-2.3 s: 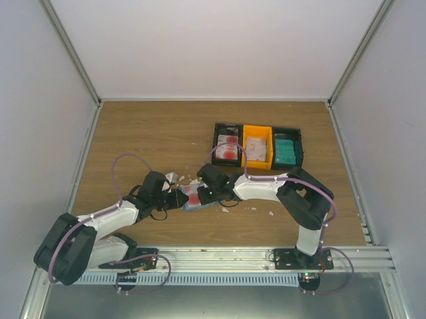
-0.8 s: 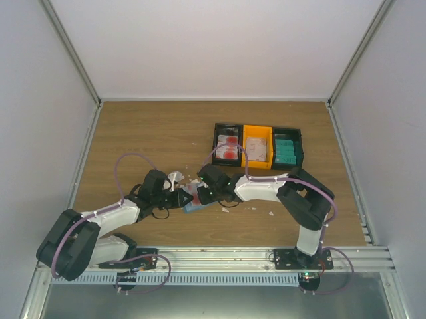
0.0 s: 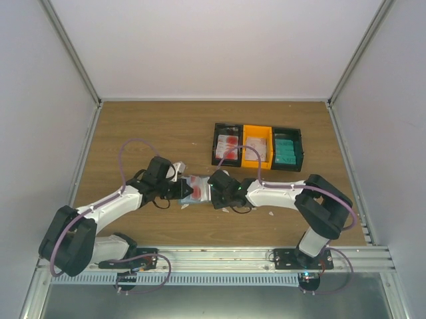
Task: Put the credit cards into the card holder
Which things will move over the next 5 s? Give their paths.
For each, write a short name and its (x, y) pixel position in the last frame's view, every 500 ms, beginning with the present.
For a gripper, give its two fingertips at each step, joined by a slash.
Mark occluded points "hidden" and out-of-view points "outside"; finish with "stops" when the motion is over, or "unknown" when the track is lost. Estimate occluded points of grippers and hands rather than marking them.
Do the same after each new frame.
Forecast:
robot's left gripper: (192, 191)/(192, 191) (190, 192)/(194, 191) (193, 192)/(199, 191) (197, 195)/(205, 194) (197, 191)/(207, 190) (189, 191)/(196, 190) (186, 195)/(193, 194) (183, 184)/(196, 183) (193, 174)/(206, 173) (200, 170)/(211, 167) (205, 161)/(211, 160)
robot's right gripper: (213, 200)/(223, 197) (209, 200)/(219, 198) (208, 200)/(218, 198) (213, 196)/(223, 194) (213, 195)/(224, 193) (203, 193)/(206, 192) (203, 193)/(209, 192) (221, 147)/(234, 142) (254, 140)/(262, 135) (252, 151)/(256, 148) (245, 155)/(251, 151)

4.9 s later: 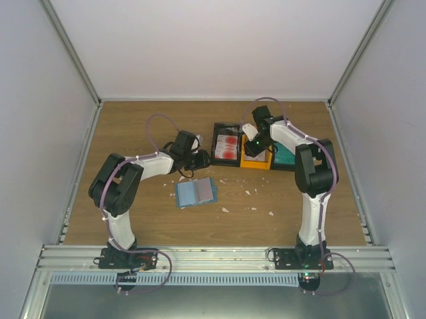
black and orange three-bin tray: (256, 147) (243, 150) (244, 149) (245, 150) (247, 151) stops
white floral card: (255, 150) (243, 153) (244, 153) (245, 153) (245, 154) (246, 154) (246, 154) (246, 151) (244, 140) (237, 148) (230, 156)
robot's left gripper: (205, 162)/(212, 161) (196, 156)/(203, 154) (197, 155)/(204, 152) (198, 154)/(205, 152) (199, 153)/(206, 151) (199, 153)/(206, 151) (199, 153)/(206, 151) (198, 155)/(206, 152) (191, 156)/(202, 152) (210, 153)/(219, 154) (224, 159)/(226, 160)
robot's right gripper: (246, 155)/(252, 151) (230, 159)/(239, 151) (233, 158)/(242, 150) (237, 157)/(242, 153) (237, 155)/(240, 152) (234, 158)/(238, 154) (237, 161)/(238, 160) (242, 149)/(242, 148) (245, 129)/(245, 129) (240, 143)/(240, 143) (232, 150)/(232, 150)

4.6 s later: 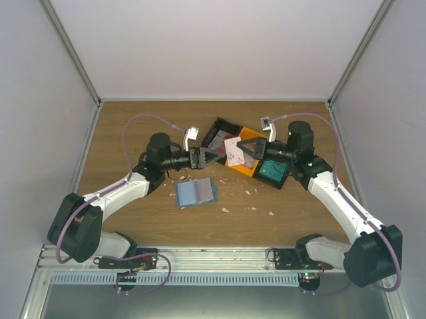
white floral card: (234, 152) (229, 157) (228, 160) (226, 163) (226, 164) (228, 162) (227, 164) (224, 165) stops
robot's left gripper: (215, 154)/(222, 155) (225, 159)/(227, 159) (226, 160)/(226, 161) (224, 164)/(224, 165) (224, 168)/(224, 168) (227, 161)/(227, 161) (224, 165)/(224, 166) (223, 167)/(223, 167) stops
robot's right gripper: (238, 144)/(238, 144) (231, 150)/(231, 150) (232, 152)/(235, 150) (235, 153)/(236, 151) (233, 159)/(234, 156) (229, 165)/(230, 161) (232, 157)/(233, 154) (233, 156)/(234, 153) (233, 155)/(234, 153) (233, 156)/(234, 155) (231, 159)/(232, 157)

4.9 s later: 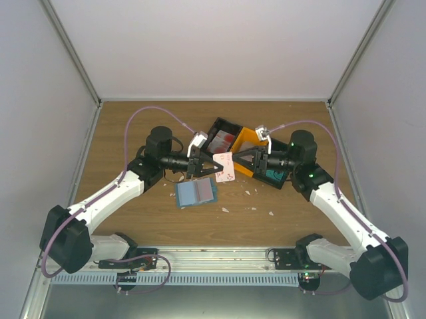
white floral card: (224, 167) (223, 162) (215, 159) (202, 166) (194, 179) (193, 185) (192, 191) (192, 191) (194, 191) (198, 193) (199, 192)
white floral card: hidden (223, 161) (221, 155) (223, 153) (219, 161) (215, 173) (211, 184) stops
robot's left gripper: (222, 168)/(222, 168) (222, 164)/(222, 164) (214, 158)/(215, 158) (203, 161)/(203, 161) (191, 181)/(191, 181) (189, 189)/(189, 189) (190, 192)/(190, 192) (190, 191)/(190, 191) (193, 190)/(193, 190) (196, 193)/(196, 193) (196, 194)/(201, 191)
robot's right gripper: (232, 158)/(233, 156) (228, 162)/(228, 162) (223, 155)/(223, 155) (228, 145)/(228, 145) (218, 165)/(218, 165) (209, 182)/(210, 182) (213, 184)/(214, 184) stops

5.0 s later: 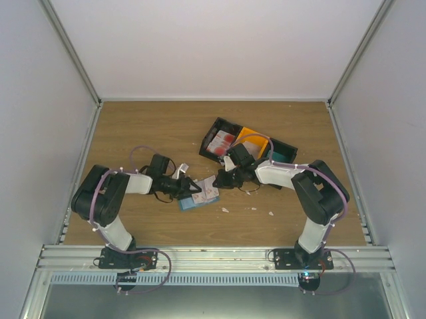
white floral card: (199, 192) (199, 193) (200, 191) (201, 191) (202, 191) (206, 190) (207, 190) stops
white floral card: (211, 187) (211, 187) (214, 185) (225, 179) (223, 186) (222, 184) (218, 183) (206, 179) (206, 187) stops
robot's left gripper: (196, 194)/(201, 190) (191, 197)/(200, 193) (195, 195)/(204, 193) (194, 197)/(205, 195) (192, 198)/(203, 197) (201, 197)/(208, 197) (197, 192)/(208, 193) (181, 195)/(189, 195) (180, 199)/(186, 198) stops
robot's right gripper: (214, 185)/(215, 185) (214, 185)/(215, 185) (215, 183)/(216, 183) (228, 178)/(228, 178) (222, 183)/(223, 183) (220, 183)/(221, 183) (224, 177)/(225, 177) (209, 176)/(209, 176) (208, 186)/(209, 186) stops

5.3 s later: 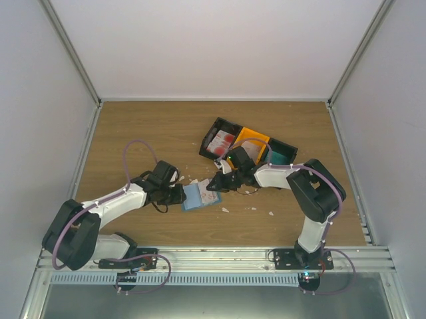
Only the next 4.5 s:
white floral card: (206, 190) (206, 189) (206, 187) (206, 192) (210, 191) (207, 193) (204, 194) (200, 196) stops
robot's left gripper: (180, 198)/(186, 197) (181, 200)/(185, 200) (181, 200)/(184, 200) (183, 200)/(185, 200) (183, 200)/(185, 200) (183, 200)/(186, 200) (184, 200)/(186, 200) (184, 200)/(187, 200) (185, 203)/(187, 203) (188, 205)/(190, 205)
robot's right gripper: (207, 188)/(208, 188) (207, 189)/(207, 189) (208, 186)/(208, 186) (207, 190)/(207, 190) (211, 188)/(211, 188) (209, 190)/(210, 190) (207, 192)/(208, 192) (202, 195)/(202, 195) (200, 193)/(207, 193) (194, 195)/(204, 193)

